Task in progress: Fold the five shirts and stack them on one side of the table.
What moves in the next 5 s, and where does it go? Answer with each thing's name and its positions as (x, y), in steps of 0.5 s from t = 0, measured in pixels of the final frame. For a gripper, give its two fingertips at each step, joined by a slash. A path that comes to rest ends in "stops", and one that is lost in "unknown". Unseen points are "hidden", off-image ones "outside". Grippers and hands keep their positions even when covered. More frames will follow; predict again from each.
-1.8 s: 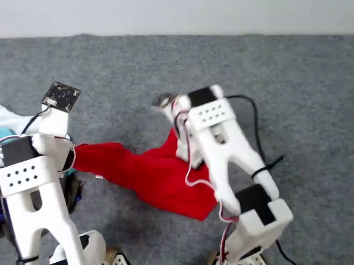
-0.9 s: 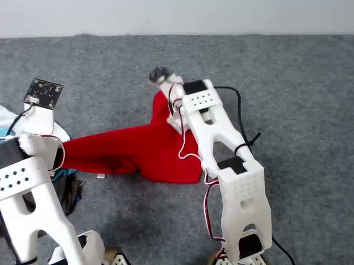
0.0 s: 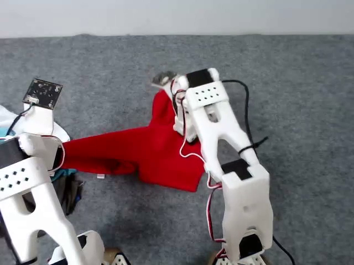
red printed T-shirt: (147, 150) (143, 139) (144, 138) (144, 137) (144, 137) (144, 137) (141, 136) (133, 131) (172, 126) (202, 120) (205, 132)
left gripper: (56, 162)/(54, 162) (56, 162)/(54, 162) (56, 162)/(54, 162) (56, 162)/(54, 162) (56, 162)/(54, 162) (56, 162)/(54, 162) (59, 151)/(56, 151) (66, 121)/(63, 120) (64, 85)/(61, 81) (50, 73)/(48, 69) (56, 83)/(54, 78)
right gripper: (192, 143)/(202, 136) (188, 122)/(197, 116) (190, 130)/(199, 124) (189, 140)/(199, 134) (177, 163)/(186, 155) (183, 161)/(192, 154) (199, 146)/(203, 142) (222, 106)/(225, 103) (299, 74)/(304, 71) (342, 60)/(347, 55) (344, 66)/(349, 61)

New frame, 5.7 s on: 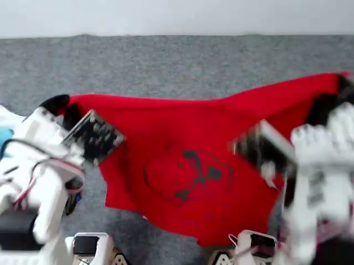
red printed T-shirt: (201, 156) (196, 140) (191, 124) (185, 108) (184, 106) (181, 133) (183, 141) (184, 144) stops
left gripper: (71, 103)/(69, 97) (81, 82)/(79, 77) (91, 61)/(88, 56) (100, 40)/(98, 35) (101, 43)/(98, 39) (101, 96)/(99, 94) (100, 135)/(98, 133) (100, 147)/(98, 145) (104, 154)/(100, 152) (111, 159)/(103, 154) (117, 163)/(106, 157)
right gripper: (336, 81)/(341, 76) (313, 56)/(318, 52) (291, 32)/(296, 27) (269, 8)/(274, 2) (257, 4)/(262, 1) (250, 76)/(253, 73) (249, 119)/(252, 117) (248, 151)/(251, 149) (245, 160)/(250, 158) (241, 155)/(249, 151) (237, 149)/(248, 144)

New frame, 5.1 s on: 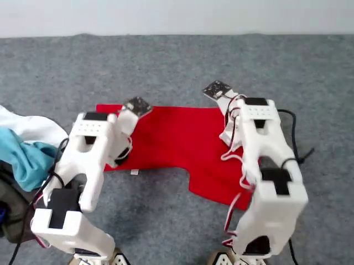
red printed T-shirt: (184, 146) (184, 146) (184, 146) (184, 146) (184, 146) (183, 145) (180, 141) (177, 137) (175, 135) stops
left gripper: (118, 164)/(106, 157) (120, 163)/(108, 156) (131, 164)/(120, 157) (180, 178)/(173, 168) (218, 202)/(214, 189) (222, 201)/(218, 189) (227, 178)/(225, 174) (225, 160)/(223, 158) (210, 143)/(209, 141) (202, 139)/(194, 131) (202, 134)/(194, 126)
right gripper: (236, 147)/(248, 142) (241, 136)/(253, 132) (255, 131)/(267, 128) (299, 153)/(312, 154) (320, 192)/(332, 198) (329, 198)/(340, 205) (329, 198)/(340, 205) (329, 198)/(340, 205) (329, 198)/(340, 205) (335, 204)/(346, 211) (336, 205)/(347, 213)

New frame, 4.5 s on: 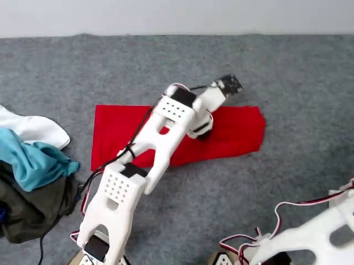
left gripper: (202, 139)/(194, 131) (202, 134)/(194, 126) (195, 146)/(186, 135) (195, 152)/(187, 140) (196, 141)/(187, 131) (172, 125)/(160, 118) (104, 121)/(91, 118) (79, 121)/(65, 121) (79, 121)/(65, 121) (79, 121)/(65, 121) (79, 137)/(64, 136)
right gripper: (335, 204)/(346, 211) (336, 205)/(347, 213) (336, 205)/(347, 213) (336, 205)/(347, 213) (326, 198)/(338, 205) (292, 169)/(306, 171) (256, 143)/(269, 139) (244, 145)/(256, 140) (242, 144)/(254, 139) (241, 142)/(252, 138) (219, 144)/(230, 138)

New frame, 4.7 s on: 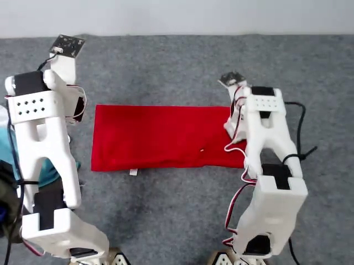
red printed T-shirt: (176, 137) (176, 137) (177, 138) (177, 138) (177, 138) (177, 138) (176, 138) (174, 137) (178, 136) (176, 136) (168, 135)
left gripper: (79, 121)/(65, 121) (79, 147)/(64, 147) (79, 160)/(63, 160) (80, 158)/(64, 158) (96, 151)/(79, 151) (109, 143)/(92, 142) (113, 136)/(101, 135) (113, 130)/(109, 129) (128, 124)/(125, 122) (126, 122)/(123, 121) (108, 123)/(106, 122)
right gripper: (240, 142)/(251, 137) (205, 145)/(216, 139) (188, 156)/(196, 149) (193, 152)/(203, 145) (244, 150)/(258, 145) (270, 167)/(284, 166) (284, 181)/(298, 182) (290, 183)/(305, 184) (275, 185)/(289, 185) (242, 183)/(255, 179) (205, 177)/(217, 169)

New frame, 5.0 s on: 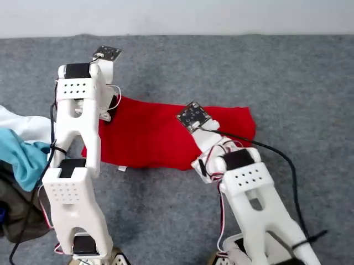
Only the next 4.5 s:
red printed T-shirt: (168, 135) (168, 135) (166, 135) (163, 134) (164, 135) (173, 136) (189, 136) (206, 137) (210, 139) (211, 141)
left gripper: (108, 123)/(106, 122) (108, 123)/(105, 122) (105, 123)/(102, 123) (100, 124)/(97, 123) (102, 124)/(99, 123) (123, 126)/(120, 125) (169, 129)/(166, 127) (214, 132)/(212, 130) (230, 129)/(223, 123) (227, 120)/(216, 111)
right gripper: (205, 177)/(217, 169) (191, 169)/(202, 161) (185, 158)/(195, 150) (185, 154)/(195, 146) (186, 155)/(196, 147) (199, 161)/(210, 155) (234, 178)/(247, 175) (270, 196)/(284, 196) (277, 203)/(292, 205) (278, 207)/(292, 209)

